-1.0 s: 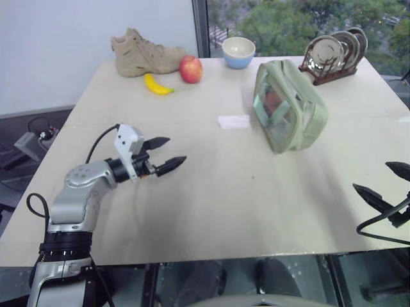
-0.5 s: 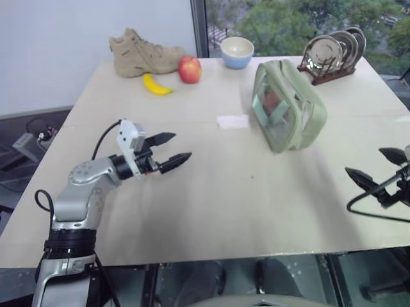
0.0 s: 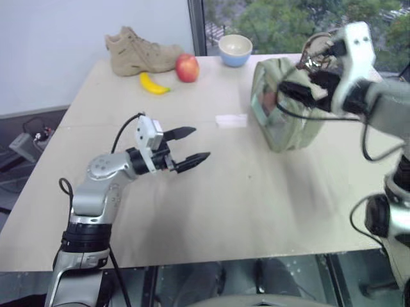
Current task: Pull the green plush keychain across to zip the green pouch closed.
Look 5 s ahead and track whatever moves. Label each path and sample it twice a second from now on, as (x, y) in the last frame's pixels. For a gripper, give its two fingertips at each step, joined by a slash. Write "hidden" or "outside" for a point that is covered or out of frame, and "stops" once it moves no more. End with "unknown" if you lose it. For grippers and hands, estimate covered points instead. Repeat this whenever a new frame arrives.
green zippered pouch: (287, 104) (282, 112) (280, 134) (284, 140) (287, 141) (289, 146) (290, 147) (292, 146) (293, 146) (292, 145) (289, 144)
green plush keychain: hidden hidden (226, 117) (233, 119) (236, 120) (226, 133) (229, 134) (233, 131) (231, 126) (234, 107) (263, 101)
left gripper: (196, 129)/(210, 153) (196, 130)/(212, 152) (190, 128)/(206, 148) (186, 130)/(201, 149) (191, 131)/(207, 150) (197, 128)/(211, 147) (210, 131)/(225, 149) (216, 124)/(231, 148) (230, 133)/(233, 143) (229, 114)/(230, 118) (246, 95)/(248, 103)
right gripper: (278, 86)/(309, 75) (272, 109)/(288, 100) (285, 140)/(292, 130) (293, 150)/(296, 125) (271, 138)/(283, 118) (271, 150)/(278, 139) (274, 151)/(280, 142) (275, 150)/(280, 141) (277, 147)/(282, 138) (276, 144)/(280, 135) (274, 141)/(279, 133)

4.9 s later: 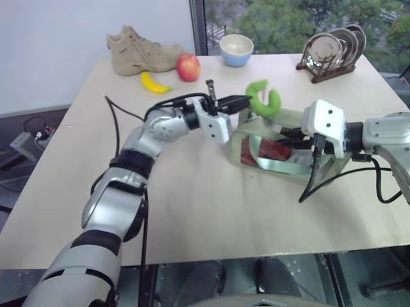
green zippered pouch: (290, 145) (284, 142) (286, 142) (288, 143) (289, 143) (289, 143) (290, 143) (291, 143) (288, 140) (283, 141) (281, 143)
green plush keychain: (263, 99) (263, 107) (263, 107) (264, 106) (264, 106) (264, 106) (264, 102) (288, 83) (343, 99) (370, 141) (338, 171)
left gripper: (251, 97)/(251, 102) (225, 86)/(234, 109) (230, 108)/(236, 123) (235, 130)/(237, 136) (237, 138)/(238, 141) (237, 138)/(239, 141) (238, 138)/(239, 141) (238, 138)/(240, 140) (235, 135)/(236, 138) (231, 136)/(232, 138) (227, 137)/(229, 141)
right gripper: (275, 141)/(280, 133) (270, 142)/(274, 133) (270, 143)/(275, 128) (271, 143)/(276, 123) (268, 122)/(276, 108) (265, 113)/(270, 106) (267, 103)/(269, 101) (296, 80)/(298, 77) (350, 104)/(352, 101) (372, 148)/(374, 144) (336, 175)/(343, 171)

